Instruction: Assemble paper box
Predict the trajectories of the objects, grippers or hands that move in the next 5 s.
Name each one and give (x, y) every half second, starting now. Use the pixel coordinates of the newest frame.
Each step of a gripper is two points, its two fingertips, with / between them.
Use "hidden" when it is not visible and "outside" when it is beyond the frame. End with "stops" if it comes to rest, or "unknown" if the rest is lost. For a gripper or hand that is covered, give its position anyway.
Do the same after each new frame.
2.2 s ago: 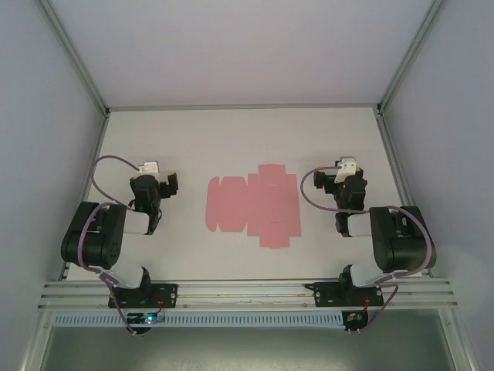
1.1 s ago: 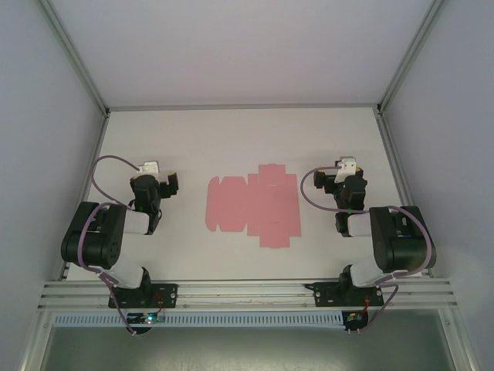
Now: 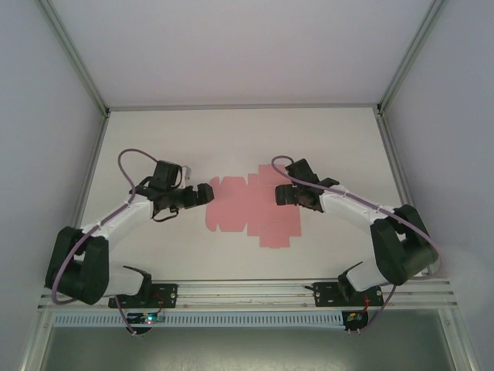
pink paper box blank: (255, 205) (254, 205) (252, 205) (252, 206) (254, 205) (258, 204) (260, 202) (258, 196) (258, 182) (257, 169) (253, 165)
robot's left gripper: (190, 201)/(212, 195) (199, 204)/(220, 198) (203, 208)/(222, 203) (203, 208)/(222, 203) (207, 208)/(225, 203) (210, 206)/(224, 199) (228, 187)/(238, 184) (224, 199)/(232, 196) (226, 188)/(226, 188) (213, 184)/(213, 185) (210, 182)/(210, 182)
robot's right gripper: (282, 193)/(305, 192) (280, 202)/(297, 201) (277, 198)/(292, 198) (283, 189)/(300, 191) (283, 197)/(295, 198) (285, 197)/(296, 199) (285, 196)/(295, 198) (284, 195)/(294, 197) (291, 188)/(305, 191) (298, 175)/(307, 169) (300, 166)/(302, 165)

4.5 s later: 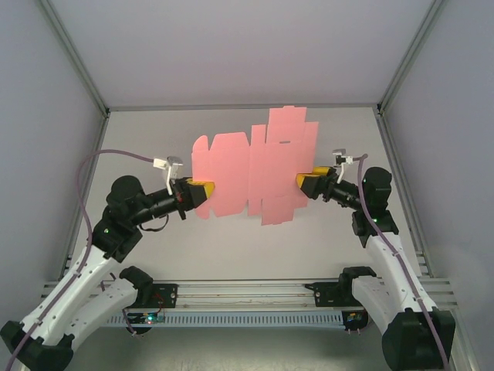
pink paper box blank: (257, 169) (253, 165) (246, 163) (237, 165) (234, 164) (243, 181) (255, 204) (257, 207) (256, 207) (256, 210) (253, 206)
robot's left gripper: (213, 185)/(213, 185) (210, 182)/(210, 182) (210, 180)/(211, 180) (209, 189)/(210, 188) (171, 191)/(197, 188) (171, 141)/(201, 145) (179, 131)/(208, 143) (210, 166)/(227, 176) (220, 163)/(231, 175) (225, 161)/(233, 170) (233, 165)/(235, 168)
robot's right gripper: (298, 175)/(307, 169) (300, 166)/(302, 165) (290, 161)/(290, 161) (279, 154)/(280, 154) (268, 159)/(268, 158) (266, 158)/(266, 158) (275, 179)/(274, 179) (264, 170)/(264, 170) (263, 172)/(263, 172) (261, 170)/(261, 170) (261, 168)/(261, 168)

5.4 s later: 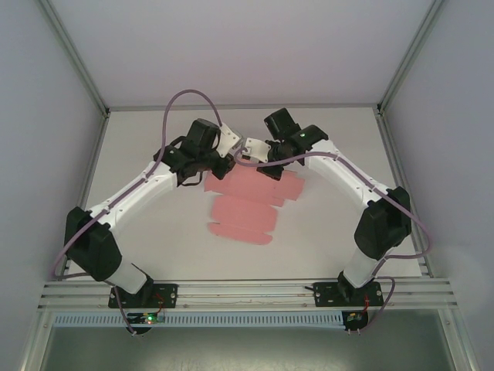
pink paper box blank: (250, 199) (250, 195) (251, 201) (243, 206) (246, 209) (251, 212) (255, 215) (251, 218) (250, 215) stops
robot's left gripper: (232, 158)/(235, 160) (232, 152)/(239, 158) (234, 163)/(234, 163) (228, 165)/(229, 165) (215, 153)/(227, 180) (198, 162)/(217, 183) (211, 165)/(227, 181) (213, 153)/(226, 172) (232, 170)/(235, 179) (229, 166)/(236, 178) (222, 162)/(230, 174)
robot's right gripper: (258, 166)/(258, 166) (259, 161)/(259, 161) (259, 169)/(259, 169) (255, 176)/(255, 176) (261, 183)/(261, 183) stops

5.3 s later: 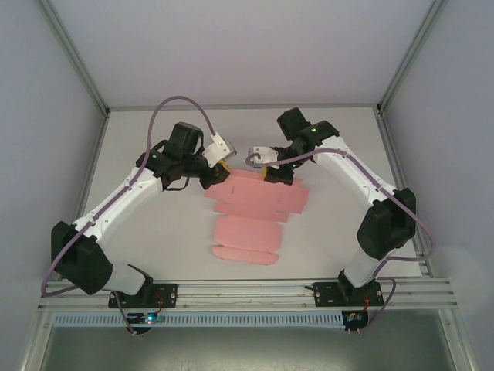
pink paper box blank: (252, 213) (240, 197) (236, 201) (242, 203) (242, 197) (240, 197) (239, 194) (240, 190) (242, 195) (242, 203) (244, 202)
robot's left gripper: (228, 169)/(230, 172) (232, 156)/(232, 156) (239, 161)/(239, 161) (239, 168)/(242, 169) (191, 176)/(218, 179) (194, 186)/(211, 185) (207, 184)/(217, 184) (216, 178)/(219, 179) (223, 185)/(225, 185) (227, 188)/(228, 189) (234, 184)/(235, 184)
robot's right gripper: (263, 177)/(263, 177) (255, 165)/(255, 165) (254, 172)/(254, 172) (258, 168)/(258, 168) (259, 161)/(260, 161) (260, 168)/(260, 168) (260, 167)/(260, 167) (262, 161)/(262, 161) (259, 165)/(259, 165) (256, 177)/(256, 177) (263, 175)/(263, 175)

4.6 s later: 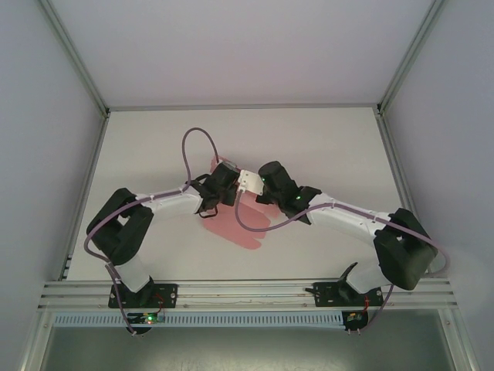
pink paper box blank: (242, 204) (245, 204) (247, 206) (246, 203) (249, 200) (249, 203) (250, 216) (251, 214) (250, 207) stops
robot's left gripper: (229, 189)/(230, 189) (233, 185)/(235, 185) (208, 181)/(231, 184) (180, 193)/(205, 188) (210, 193)/(230, 193) (218, 194)/(237, 194) (209, 198)/(228, 197) (204, 199)/(224, 197) (213, 208)/(218, 207) (227, 210)/(227, 210) (226, 207)/(226, 207)
robot's right gripper: (257, 178)/(257, 178) (265, 176)/(265, 176) (266, 172)/(266, 172) (265, 170)/(265, 170) (263, 172)/(263, 172) (259, 178)/(259, 178) (256, 189)/(256, 189) (258, 178)/(258, 178) (255, 175)/(256, 175) (253, 178)/(253, 178) (248, 192)/(248, 192)

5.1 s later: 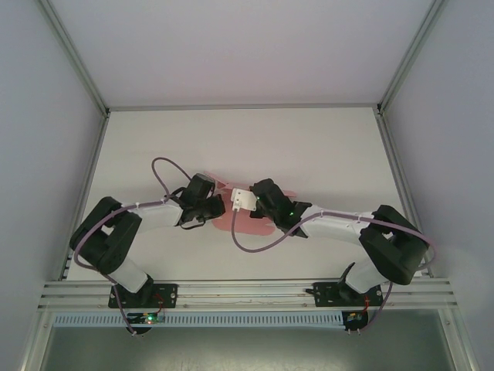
pink paper box blank: (247, 205) (252, 203) (253, 200) (254, 197) (255, 193) (257, 192) (259, 191) (260, 192) (258, 196) stops
robot's left gripper: (224, 208)/(225, 208) (170, 179)/(195, 168) (193, 159)/(210, 153) (212, 168)/(220, 166) (215, 170)/(219, 168) (211, 191)/(215, 190) (209, 169)/(223, 171) (224, 165)/(232, 171) (228, 167)/(228, 167) (231, 176)/(232, 176) (230, 180)/(235, 180)
robot's right gripper: (249, 191)/(249, 191) (256, 184)/(256, 184) (256, 177)/(256, 177) (257, 169)/(257, 169) (257, 167)/(257, 167) (263, 165)/(263, 165) (264, 165)/(264, 165) (264, 163)/(264, 163) (264, 165)/(264, 165) (263, 169)/(263, 169) (262, 171)/(262, 171)

